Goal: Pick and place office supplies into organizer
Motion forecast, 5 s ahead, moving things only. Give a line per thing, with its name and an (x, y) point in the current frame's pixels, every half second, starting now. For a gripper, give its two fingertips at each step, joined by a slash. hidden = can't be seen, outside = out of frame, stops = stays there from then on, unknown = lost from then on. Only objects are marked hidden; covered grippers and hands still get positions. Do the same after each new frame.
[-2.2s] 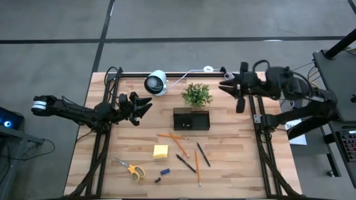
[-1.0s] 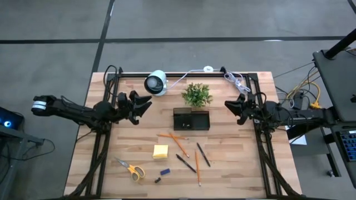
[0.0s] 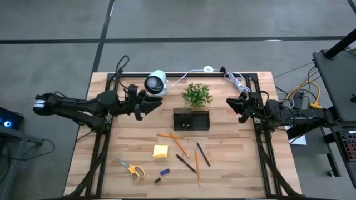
robot's left gripper: (161, 98)/(160, 101) (169, 111)/(169, 113) (173, 128)/(172, 129) (168, 153)/(169, 152) (164, 159)/(167, 161) (162, 168)/(165, 172) (159, 171)/(163, 175) (158, 176)/(162, 181) (156, 180)/(160, 185) (156, 179)/(160, 184) (155, 177)/(159, 182)

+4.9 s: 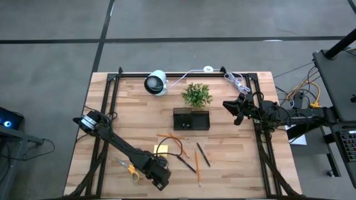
robot's left gripper: (155, 178)/(159, 182) (156, 179)/(160, 183) (157, 180)/(161, 184) (158, 181)/(160, 183) (158, 183)/(158, 183) (163, 182)/(163, 182) (173, 167)/(173, 167) (179, 152)/(179, 152) (184, 136)/(184, 136) (182, 122)/(182, 122) (180, 121)/(180, 121)

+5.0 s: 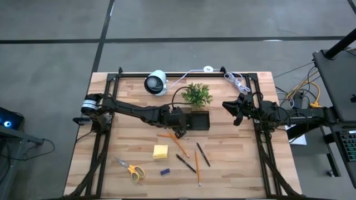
robot's left gripper: (180, 121)/(180, 121) (180, 121)/(180, 121) (180, 123)/(180, 123) (179, 125)/(179, 125) (180, 125)/(180, 125) (179, 124)/(180, 126) (182, 124)/(183, 126) (193, 128)/(195, 130) (195, 137)/(196, 140) (189, 146)/(188, 149) (179, 140)/(175, 145)

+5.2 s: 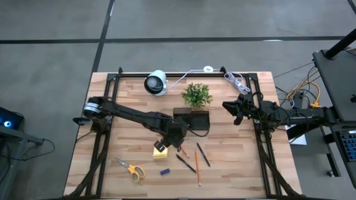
orange pencil: (179, 145) (179, 145) (179, 145) (179, 145) (179, 145) (179, 145) (179, 145) (180, 145) (186, 143) (196, 138) (206, 133)
robot's left gripper: (179, 137)/(174, 142) (180, 136)/(176, 140) (180, 138)/(176, 142) (179, 139)/(175, 143) (180, 139)/(176, 143) (180, 139)/(175, 143) (178, 142)/(176, 144) (177, 142)/(177, 142) (184, 141)/(184, 141) (191, 140)/(191, 140) (207, 131)/(207, 132)

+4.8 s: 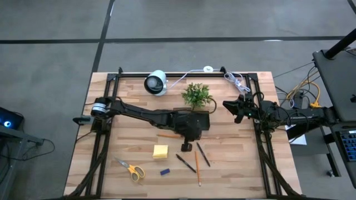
orange pencil: (203, 135) (210, 131) (206, 119) (202, 107) (191, 102) (189, 102) (188, 103) (188, 104) (187, 106) (186, 109) (185, 110)
robot's left gripper: (200, 136)/(200, 137) (207, 130)/(207, 130) (209, 123)/(209, 123) (200, 107)/(200, 107) (191, 100)/(192, 100) (188, 103)/(188, 103) (186, 100)/(186, 100) (187, 103)/(187, 103) (187, 106)/(187, 106) stops

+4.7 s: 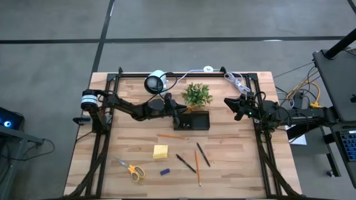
robot's left gripper: (188, 106)/(188, 107) (189, 105)/(190, 107) (190, 111)/(190, 112) (188, 119)/(187, 120) (180, 136)/(179, 136) (173, 146)/(171, 147) (154, 156)/(153, 158) (139, 168)/(137, 170) (140, 173)/(136, 178) stops

